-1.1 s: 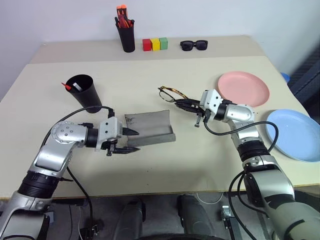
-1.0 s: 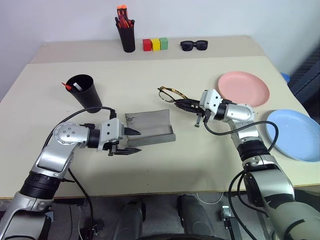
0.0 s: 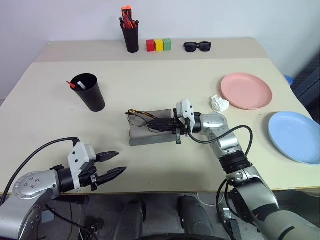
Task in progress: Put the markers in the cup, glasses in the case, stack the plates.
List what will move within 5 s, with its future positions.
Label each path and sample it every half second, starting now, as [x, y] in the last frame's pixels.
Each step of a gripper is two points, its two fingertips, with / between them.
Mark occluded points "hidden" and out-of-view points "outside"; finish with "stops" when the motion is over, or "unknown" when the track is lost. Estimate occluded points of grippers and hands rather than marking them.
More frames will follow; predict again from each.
tortoiseshell eyeglasses: [145, 121] [150, 125] [156, 132] [158, 133] [158, 133] hidden hidden hidden hidden hidden hidden
gray glasses case: [152, 127] [153, 128] [155, 128] [155, 128] [155, 128] [158, 136] stops
blue plate: [298, 136] [299, 138] [302, 140] [302, 140] [302, 140] [302, 140] [302, 140] [303, 140] [302, 139] [291, 105] [268, 85]
left gripper: [119, 153]/[127, 167] [116, 135]/[123, 144] [111, 111]/[117, 115] [132, 103]/[134, 105] [150, 109]/[151, 111] [145, 136]/[146, 140] [163, 119]/[163, 121] [178, 122]/[178, 141] [182, 122]/[183, 148] [182, 119]/[184, 145] [179, 116]/[184, 141]
right gripper: [147, 122]/[147, 125] [163, 118]/[160, 129] [184, 114]/[177, 133] [208, 124]/[195, 141] [220, 132]/[203, 146] [221, 126]/[203, 141] [253, 121]/[231, 130] [275, 130]/[253, 135] [280, 133]/[269, 135] [265, 107]/[261, 108] [248, 91]/[244, 93]

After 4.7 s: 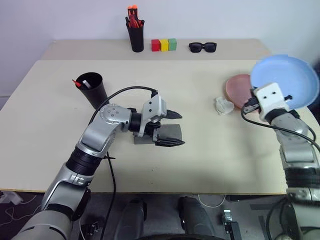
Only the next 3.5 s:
blue plate: [285, 82] [257, 87] [249, 89] stops
crumpled white tissue: [224, 106] [221, 105] [218, 104] [216, 103] [214, 103] [235, 81] [238, 90] [236, 92]
left gripper: [182, 118]/[186, 143] [177, 115]/[183, 140] [174, 115]/[181, 139] [173, 115]/[180, 139] [171, 116]/[179, 140] [172, 115]/[181, 138] [158, 113]/[170, 134] [138, 111]/[153, 128]
right gripper: [257, 89]/[253, 90] [241, 93]/[238, 95] [233, 96]/[229, 99] [226, 100]/[222, 103] [219, 104]/[214, 107] [238, 84]/[233, 87] [243, 91]/[232, 97] [246, 92]/[226, 104]

